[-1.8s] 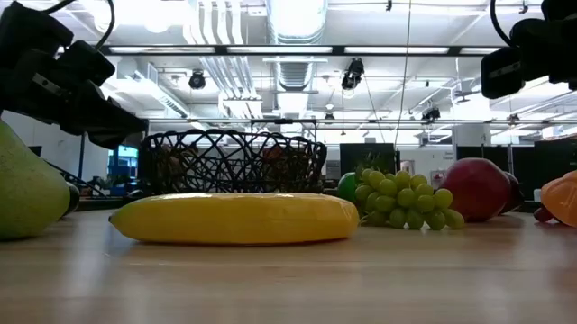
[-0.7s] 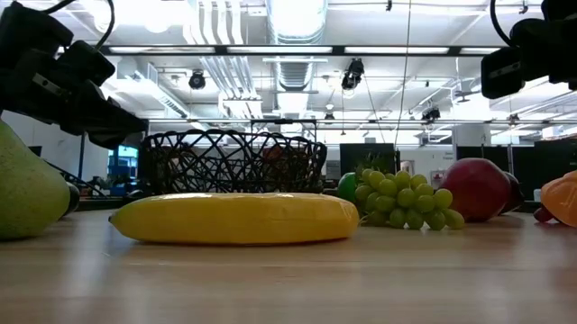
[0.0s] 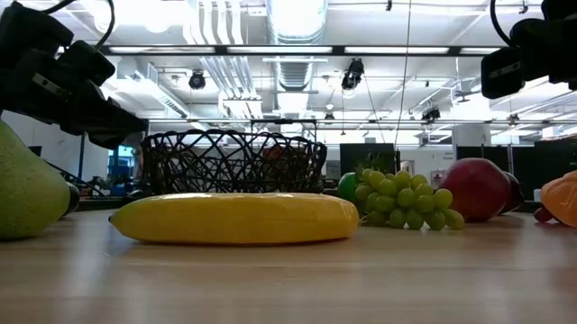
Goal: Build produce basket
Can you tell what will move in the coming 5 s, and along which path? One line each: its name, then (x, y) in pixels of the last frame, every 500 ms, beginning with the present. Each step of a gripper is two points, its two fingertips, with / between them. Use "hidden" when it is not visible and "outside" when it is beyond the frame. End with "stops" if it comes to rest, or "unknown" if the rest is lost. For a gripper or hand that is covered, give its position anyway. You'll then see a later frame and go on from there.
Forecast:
robot's right gripper: (523, 51)/(522, 51) (523, 51)/(522, 51) (503, 58)/(503, 58) (448, 98)/(448, 98) (448, 98)/(448, 98) (447, 96)/(447, 96) (446, 100)/(446, 100) stops

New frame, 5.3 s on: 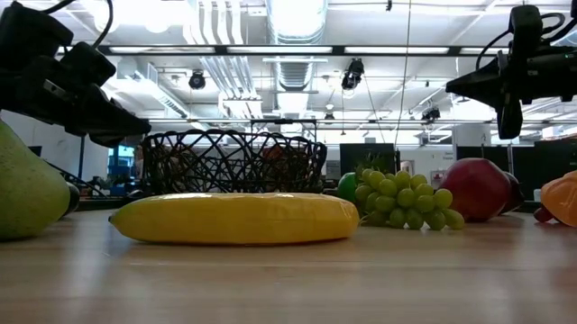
robot's left gripper: (146, 140)/(145, 139) (145, 148)/(144, 148) (164, 44)/(164, 44) (152, 7)/(151, 6) outside (161, 1)/outside outside outside outside outside (251, 38)/(251, 36)
robot's right gripper: (446, 100)/(446, 100) (446, 100)/(446, 100) (448, 82)/(448, 82) (450, 59)/(450, 59) (453, 52)/(453, 52) (453, 52)/(453, 52) (457, 19)/(457, 19) outside outside outside outside

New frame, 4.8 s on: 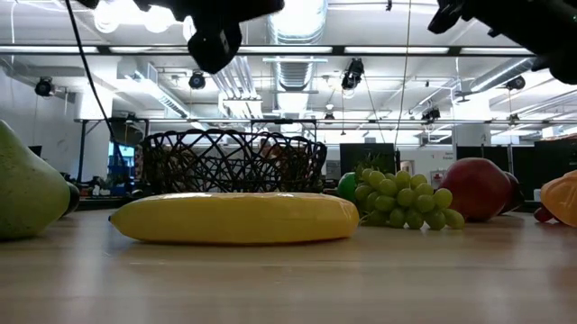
yellow banana: (234, 219) (234, 219) (234, 219) (234, 219) (234, 219) (235, 219) (237, 218) (246, 197) (257, 105) (236, 67) (231, 108)
robot's left gripper: outside (216, 39)/(215, 37) (233, 80)/(222, 51) (262, 87)/(249, 57) (269, 121)/(262, 105) (274, 154)/(267, 144) (276, 202)/(271, 196) (270, 212)/(264, 207) (285, 65)/(277, 49) (247, 75)/(243, 72) (240, 113)/(237, 111)

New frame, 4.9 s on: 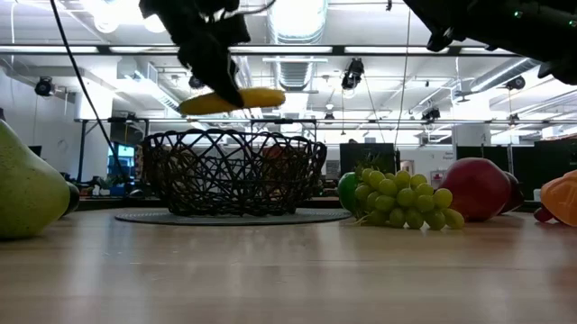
yellow banana: (232, 101) (231, 137) (230, 159) (230, 159) (230, 156) (231, 149) (231, 157) (230, 175) (230, 189) stops
robot's left gripper: (241, 106)/(239, 105) (237, 154)/(235, 153) (236, 164)/(234, 164) (236, 164)/(234, 164) (237, 164)/(234, 163) (237, 153)/(235, 152) (237, 152)/(234, 150) (237, 151)/(234, 150) (237, 133)/(232, 130) (259, 52)/(254, 48) (246, 42)/(245, 43)
robot's right gripper: outside outside outside outside outside outside outside outside outside (387, 33)/(387, 33) (370, 62)/(371, 64)

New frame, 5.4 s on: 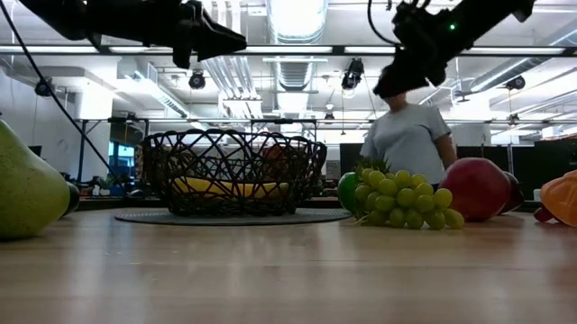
green lime: (358, 193) (358, 193) (358, 193) (358, 193) (358, 193) (354, 193) (351, 193) (351, 193) (350, 189) (349, 179) (315, 164)
robot's left gripper: (243, 41)/(244, 44) (240, 49)/(240, 53) (236, 50)/(237, 55) (236, 50)/(237, 54) (236, 50)/(237, 54) (236, 50)/(237, 55) (236, 50)/(237, 54) (236, 50)/(237, 55) (236, 51)/(237, 55) (236, 51)/(237, 55) (225, 52)/(227, 56)
robot's right gripper: (375, 94)/(381, 97) (372, 124)/(376, 126) (353, 146)/(356, 146) (357, 173)/(360, 171) (360, 174)/(360, 174) (358, 155)/(358, 155) (345, 148)/(349, 148) (341, 163)/(347, 161) (340, 174)/(342, 174) (341, 156)/(341, 156) (348, 91)/(348, 91)

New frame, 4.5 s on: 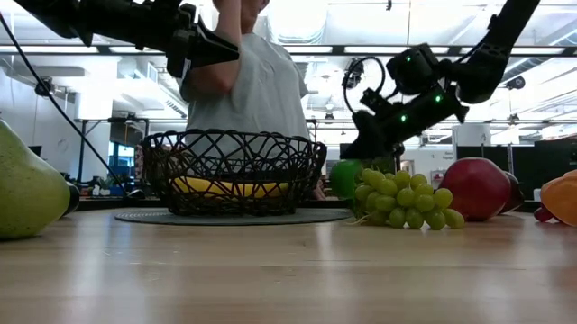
green lime: (349, 179) (315, 164) (282, 149) (250, 141) (240, 163) (235, 179) (231, 184) stops
robot's left gripper: (236, 51)/(237, 55) (225, 52)/(227, 56) (209, 36)/(212, 40) (201, 31)/(204, 35) (201, 31)/(204, 34) (201, 31)/(205, 35) (201, 32)/(205, 35) (219, 59)/(219, 59) (219, 131)/(219, 131) (232, 157)/(232, 157) (236, 159)/(236, 159)
robot's right gripper: (341, 156)/(341, 156) (348, 91)/(348, 91) (285, 83)/(285, 83) (244, 120)/(244, 120) (237, 146)/(237, 146) (237, 158)/(241, 159) (243, 123)/(254, 125) (308, 85)/(309, 86) (341, 72)/(341, 72) (344, 81)/(344, 81) (345, 85)/(345, 85)

